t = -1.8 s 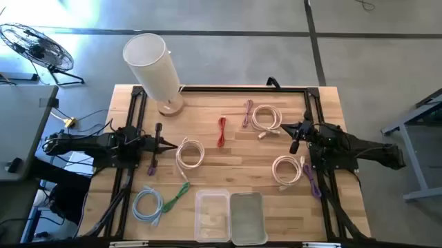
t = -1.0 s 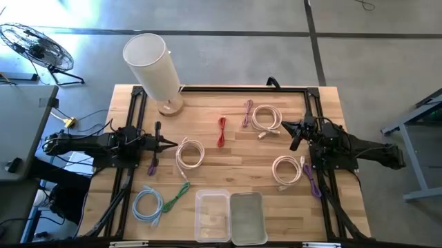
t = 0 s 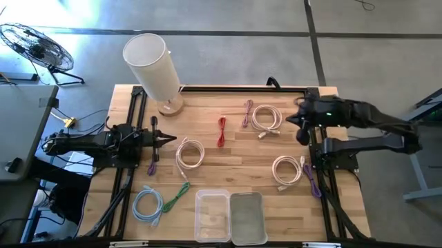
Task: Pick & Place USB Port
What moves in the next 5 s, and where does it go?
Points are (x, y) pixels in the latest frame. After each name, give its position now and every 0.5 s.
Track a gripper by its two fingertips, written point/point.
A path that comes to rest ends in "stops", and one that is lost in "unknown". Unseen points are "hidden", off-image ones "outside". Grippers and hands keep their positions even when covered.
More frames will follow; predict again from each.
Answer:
coiled white USB cable: (287, 171) (287, 171) (287, 171) (287, 171) (287, 171) (285, 170) (277, 167) (265, 161) (245, 159) (238, 148) (235, 133)
robot's left gripper: (177, 138)/(177, 138) (177, 139)/(177, 139) (177, 139)/(177, 139) (177, 139)/(177, 139) (177, 140)/(177, 140) (177, 141)/(177, 141) (177, 142)/(177, 142) (173, 139)/(173, 139) (164, 128)/(163, 131) (167, 118)/(165, 131) (201, 111)/(199, 125)
robot's right gripper: (286, 121)/(286, 121) (290, 145)/(291, 140) (290, 159)/(291, 150) (286, 162)/(288, 154) (283, 164)/(285, 156) (282, 165)/(284, 157) (282, 158)/(283, 157) (269, 151)/(269, 150) (249, 147)/(250, 145) (242, 132)/(242, 130) (237, 117)/(237, 115)

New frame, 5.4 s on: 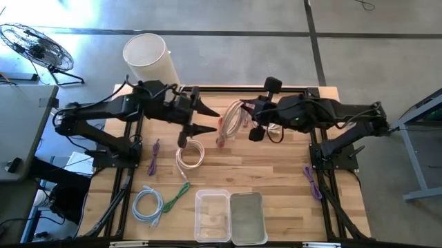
coiled white USB cable: (232, 121) (230, 121) (229, 122) (230, 123) (230, 123) (230, 127) (230, 131) (228, 132) (225, 132) (224, 130) (223, 126)
robot's left gripper: (220, 116)/(218, 129) (221, 116)/(219, 129) (221, 116)/(219, 128) (220, 116)/(219, 128) (219, 117)/(217, 129) (218, 117)/(216, 130) (223, 122)/(220, 136) (221, 134)/(215, 147) (225, 138)/(218, 150) (227, 142)/(225, 145) (226, 141)/(225, 143)
robot's right gripper: (239, 104)/(240, 102) (235, 106)/(235, 104) (236, 108)/(237, 106) (240, 106)/(240, 105) (239, 106)/(240, 105) (238, 112)/(238, 111) (236, 114)/(237, 113) (230, 118)/(230, 117) (229, 117)/(229, 115) (230, 116)/(231, 115) (236, 115)/(238, 108)

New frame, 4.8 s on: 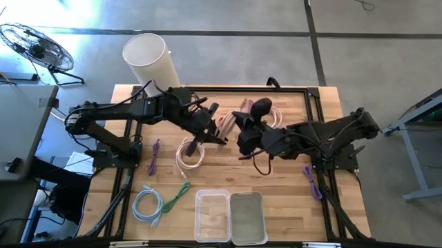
coiled white USB cable: (225, 126) (220, 126) (209, 150) (199, 174) (191, 198) (195, 200) (215, 206) (214, 210) (210, 210) (205, 213) (202, 216)
clear plastic container: (212, 216) (212, 216) (212, 216) (212, 216) (212, 216) (212, 216) (212, 216) (212, 215) (211, 215) (207, 216) (202, 218)
robot's left gripper: (227, 141)/(226, 143) (214, 147)/(213, 149) (199, 170)/(198, 171) (192, 187)/(192, 189) (196, 222)/(196, 225) (207, 216)/(208, 218) (227, 222)/(227, 224) (222, 224)/(222, 225) (222, 223)/(222, 225) (216, 229)/(216, 231) (212, 232)/(213, 233)
robot's right gripper: (233, 114)/(233, 113) (250, 110)/(258, 99) (259, 117)/(268, 106) (262, 130)/(270, 118) (261, 131)/(270, 119) (257, 143)/(264, 129) (267, 160)/(270, 147) (272, 161)/(274, 148) stops

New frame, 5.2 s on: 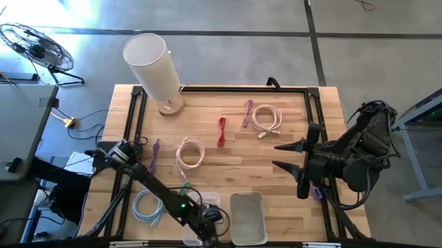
robot's left gripper: (216, 234)/(217, 235) (217, 233)/(220, 239) (212, 238)/(215, 243) (205, 236)/(209, 241) (202, 232)/(207, 238) (204, 232)/(208, 239) (207, 206)/(211, 214) (207, 166)/(211, 174) (213, 142)/(216, 150) (205, 120)/(208, 128) (210, 127)/(214, 136)
robot's right gripper: (272, 161)/(274, 149) (275, 169)/(276, 157) (279, 175)/(279, 162) (279, 174)/(279, 162) (280, 176)/(279, 165) (280, 176)/(279, 165) (284, 180)/(282, 169) (282, 170)/(282, 159) (283, 162)/(284, 151) (283, 165)/(284, 154) (283, 170)/(284, 160)

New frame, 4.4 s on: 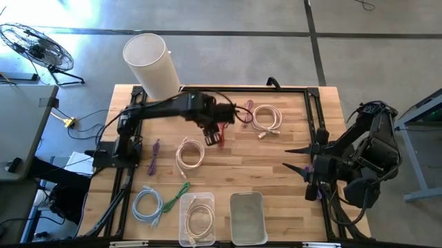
bundled red cable: (222, 132) (222, 132) (222, 132) (222, 132) (222, 132) (222, 132) (223, 133) (224, 137) (228, 131) (233, 124) (232, 152)
robot's left gripper: (209, 120)/(211, 128) (205, 128)/(208, 137) (223, 117)/(229, 124) (220, 122)/(228, 128) (218, 126)/(226, 131) (219, 131)/(226, 136) (218, 136)/(225, 141) (219, 140)/(220, 141) (227, 140)/(227, 141) (229, 128)/(229, 130) (233, 157)/(233, 159)
robot's right gripper: (283, 163)/(285, 152) (283, 170)/(284, 159) (284, 169)/(284, 159) (284, 171)/(285, 162) (286, 175)/(285, 166) (286, 175)/(286, 165) (287, 177)/(287, 167) (287, 176)/(287, 166) (288, 174)/(287, 165) (280, 175)/(279, 165) (260, 185)/(257, 165)

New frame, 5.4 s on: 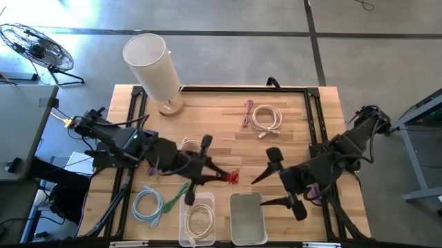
bundled red cable: (232, 177) (234, 182) (236, 186) (239, 190) (248, 188) (252, 182) (251, 186) (251, 200) (251, 215) (241, 213) (244, 215)
robot's left gripper: (230, 178)/(229, 180) (221, 188)/(221, 189) (234, 185)/(234, 187) (240, 186)/(240, 188) (250, 184)/(249, 186) (252, 182)/(251, 183) (251, 176)/(247, 190) (235, 163)/(232, 177) (225, 163)/(220, 177) (203, 165)/(197, 178) (200, 166)/(194, 179)
robot's right gripper: (259, 203)/(252, 184) (250, 192)/(245, 171) (248, 190)/(243, 169) (251, 197)/(244, 176) (249, 195)/(242, 174) (245, 184)/(244, 182) (255, 188)/(254, 186) (277, 201)/(276, 200) (258, 220)/(258, 219) (235, 218)/(236, 217) (244, 220)/(245, 220)

